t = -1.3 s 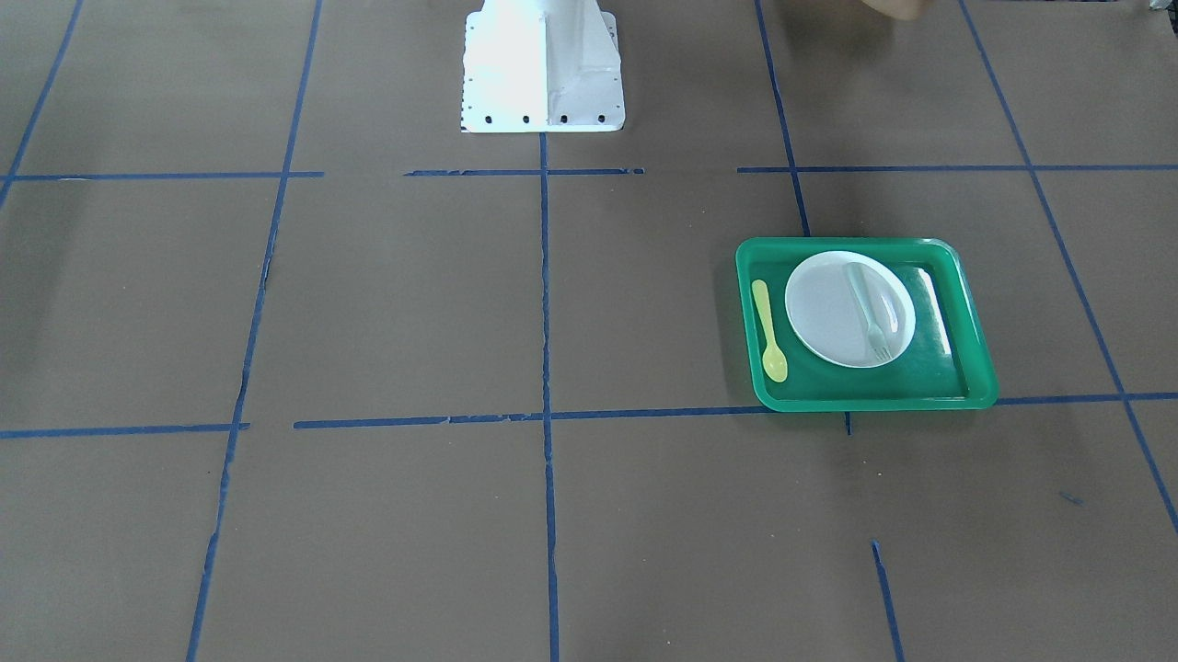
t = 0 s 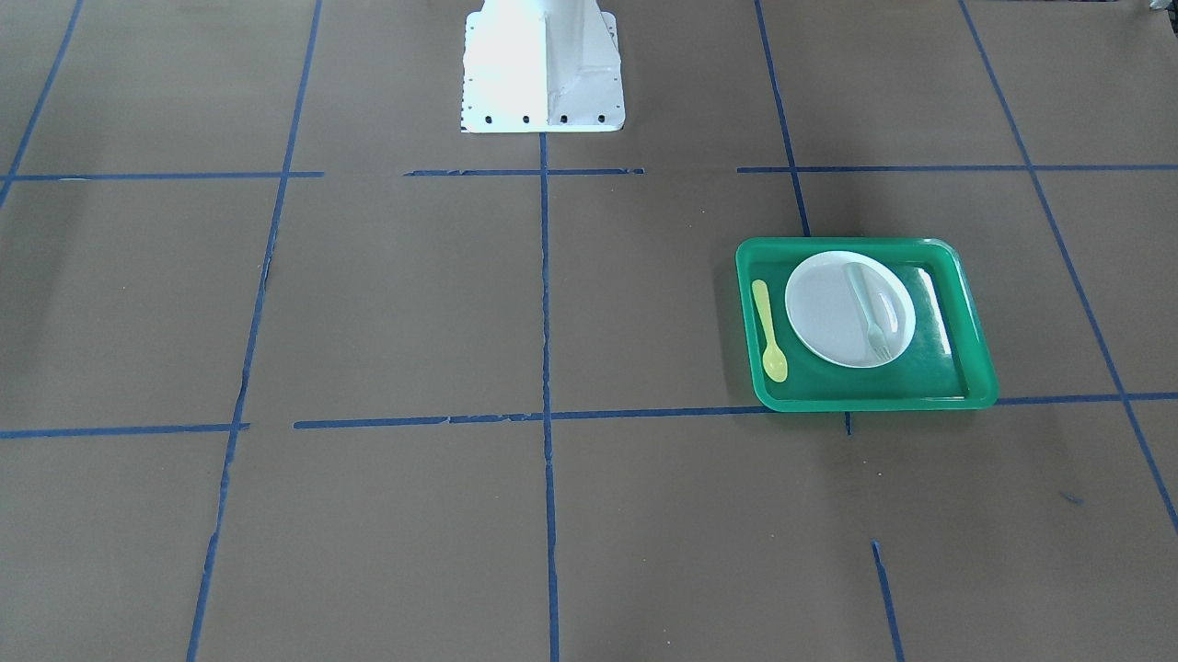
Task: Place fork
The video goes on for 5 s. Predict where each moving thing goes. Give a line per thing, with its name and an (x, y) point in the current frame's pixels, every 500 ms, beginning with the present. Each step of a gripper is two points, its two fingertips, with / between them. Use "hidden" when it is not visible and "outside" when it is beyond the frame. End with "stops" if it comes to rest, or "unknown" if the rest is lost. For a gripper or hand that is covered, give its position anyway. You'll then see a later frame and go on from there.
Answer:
pale green plastic fork: (867, 309) (867, 309) (867, 309) (867, 309) (869, 308) (872, 305) (877, 304) (904, 313) (932, 322) (959, 331) (947, 337)
robot's left gripper: outside/(1155, 247) (1031, 298)/(968, 291) (931, 304)/(872, 305) (899, 315)/(847, 317) (893, 316)/(850, 318) (878, 317)/(865, 318) (876, 315)/(871, 315) (936, 329)/(930, 329) (957, 336)/(952, 336) stops

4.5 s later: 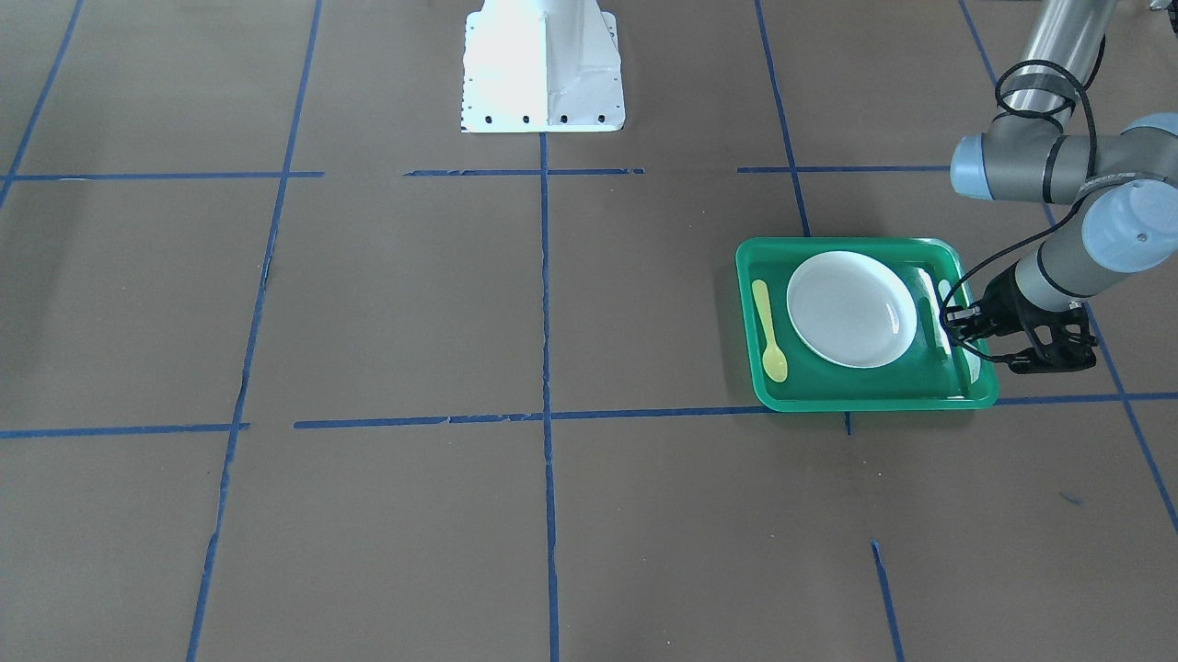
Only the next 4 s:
pale green plastic fork: (959, 331) (947, 337) (935, 342) stops
robot's left gripper: (958, 339)/(952, 339) (952, 341)/(947, 342) (970, 339)/(930, 340) (1070, 352)/(1014, 353) outside outside outside outside outside

